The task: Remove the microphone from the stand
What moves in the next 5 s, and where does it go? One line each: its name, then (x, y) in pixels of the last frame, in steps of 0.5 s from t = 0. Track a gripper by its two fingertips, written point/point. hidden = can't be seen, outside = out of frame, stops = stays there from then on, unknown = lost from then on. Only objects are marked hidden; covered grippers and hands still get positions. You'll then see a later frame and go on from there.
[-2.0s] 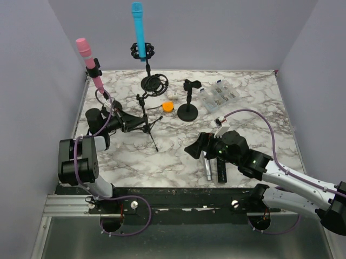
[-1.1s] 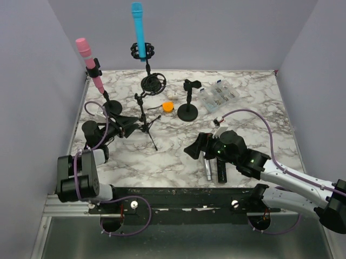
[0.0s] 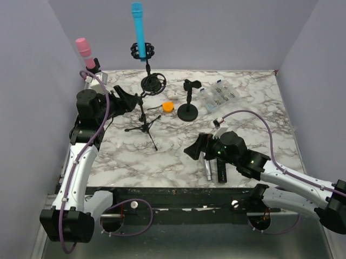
black tripod stand with shock mount: (146, 110) (146, 110) (145, 110) (145, 110) (145, 110) (145, 110) (145, 110) (145, 110) (145, 109) (142, 107) (139, 107)
robot's left gripper: (128, 99)/(138, 97) (137, 97)/(142, 96) (137, 97)/(141, 96) (138, 98)/(141, 98) (133, 113)/(148, 111) (127, 118)/(138, 115) (135, 118)/(141, 116) (140, 119)/(143, 117) (143, 118)/(144, 117) (141, 116)/(141, 114) (139, 115)/(138, 113)

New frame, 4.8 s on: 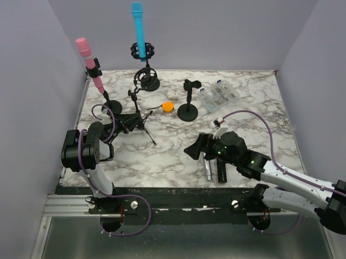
black tripod stand with shock mount: (139, 105) (139, 110) (140, 113) (141, 114) (140, 115) (139, 115) (135, 115) (95, 135) (83, 141) stops
robot's left gripper: (140, 115)/(139, 113) (140, 119)/(137, 112) (134, 124)/(137, 117) (129, 113)/(141, 112) (133, 110)/(142, 110) (138, 112)/(143, 112) (128, 115)/(132, 115) (87, 135)/(90, 133) (70, 150)/(84, 136) (62, 117)/(81, 104) (81, 83)/(103, 78)

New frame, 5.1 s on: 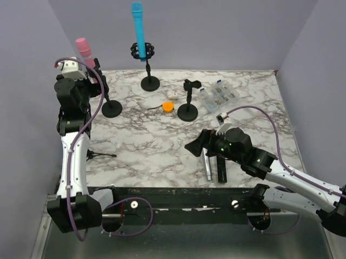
pink microphone: (90, 64) (90, 65) (94, 70) (113, 88) (138, 112) (158, 132) (162, 125) (168, 129) stops
black round-base stand with clip: (105, 93) (105, 93) (109, 96) (126, 113) (151, 136) (171, 155) (172, 153) stops
robot's left gripper: (82, 79)/(104, 76) (81, 70)/(99, 67) (89, 68)/(97, 67) (117, 92)/(126, 94) (151, 119)/(155, 127) (163, 132)/(164, 142) (166, 126)/(168, 135) (165, 122)/(168, 138) (166, 123)/(168, 139) (169, 126)/(173, 142) (175, 123)/(180, 137)
robot's right gripper: (186, 145)/(200, 144) (184, 145)/(199, 143) (184, 145)/(199, 144) (184, 145)/(199, 144) (174, 155)/(185, 145) (172, 150)/(178, 132) (175, 148)/(180, 128) (173, 146)/(179, 126) (181, 139)/(187, 119) (180, 139)/(180, 120) (179, 143)/(175, 123)

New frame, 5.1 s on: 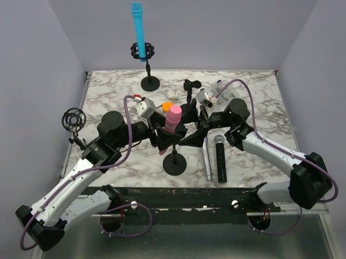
pink microphone: (170, 128) (170, 128) (170, 128) (170, 129) (169, 129) (169, 129) (167, 128) (165, 128) (164, 129) (165, 130) (152, 120)
black round-base stand with clip: (174, 151) (174, 151) (175, 152) (175, 153) (174, 153) (173, 152) (167, 149) (164, 147) stops
robot's left gripper: (176, 122)/(183, 135) (178, 119)/(184, 128) (181, 120)/(185, 126) (181, 121)/(185, 127) (181, 125)/(184, 133) (179, 126)/(180, 134) (178, 125)/(180, 133) (177, 124)/(179, 132) (176, 126)/(177, 134) stops
robot's right gripper: (179, 143)/(174, 125) (179, 142)/(173, 125) (177, 141)/(172, 127) (177, 138)/(173, 129) (177, 142)/(172, 125) (178, 144)/(173, 127) (176, 140)/(173, 132) (176, 136)/(174, 133) (175, 141)/(170, 122) (170, 141)/(165, 128) (169, 140)/(167, 134)

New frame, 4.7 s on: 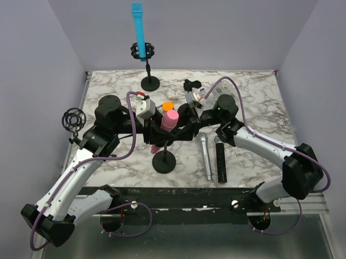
pink microphone: (165, 131) (145, 115) (125, 99) (106, 104) (106, 111) (107, 113) (109, 114) (114, 110) (146, 113) (193, 137) (195, 150)
black round-base stand with clip: (165, 151) (163, 149) (161, 147) (162, 144) (161, 146) (161, 149) stops
robot's left gripper: (177, 128)/(177, 136) (174, 125)/(174, 133) (141, 91)/(148, 99) (100, 93)/(111, 95) (108, 101)/(117, 103) (108, 101)/(118, 103) (109, 101)/(118, 103) (115, 101)/(124, 104) (157, 96)/(161, 102) (198, 132)/(204, 131) (193, 142)/(200, 142)
robot's right gripper: (169, 139)/(166, 131) (170, 139)/(168, 132) (169, 131)/(169, 123) (167, 129)/(170, 120) (160, 135)/(164, 126) (160, 145)/(165, 137) (160, 146)/(167, 137) (162, 152)/(174, 138) (200, 135)/(215, 124) (223, 139)/(235, 130) (238, 142)/(248, 133)

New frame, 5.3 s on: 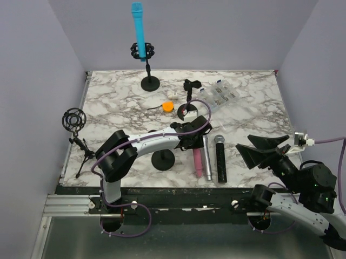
black round-base stand with clip: (162, 151) (162, 151) (162, 151) (162, 151) (162, 151) (162, 151) (159, 144) (155, 140) (151, 137) (135, 122) (120, 106)
black microphone with silver head: (221, 159) (221, 159) (223, 159) (226, 159) stops
robot's left gripper: (194, 146)/(200, 145) (192, 149)/(202, 148) (191, 148)/(202, 147) (199, 136)/(213, 139) (156, 127)/(174, 138) (143, 141)/(156, 140) (154, 136)/(158, 135) (149, 133)/(160, 129) (148, 126)/(155, 123) (133, 106)/(139, 102) (115, 89)/(117, 86)
robot's right gripper: (237, 144)/(248, 135) (238, 144)/(248, 135) (237, 145)/(247, 136) (236, 145)/(246, 136) (233, 145)/(244, 137) (230, 144)/(240, 136) (228, 144)/(238, 136) (227, 144)/(237, 136) (225, 144)/(236, 136) (223, 143)/(234, 136) (200, 142)/(214, 135)

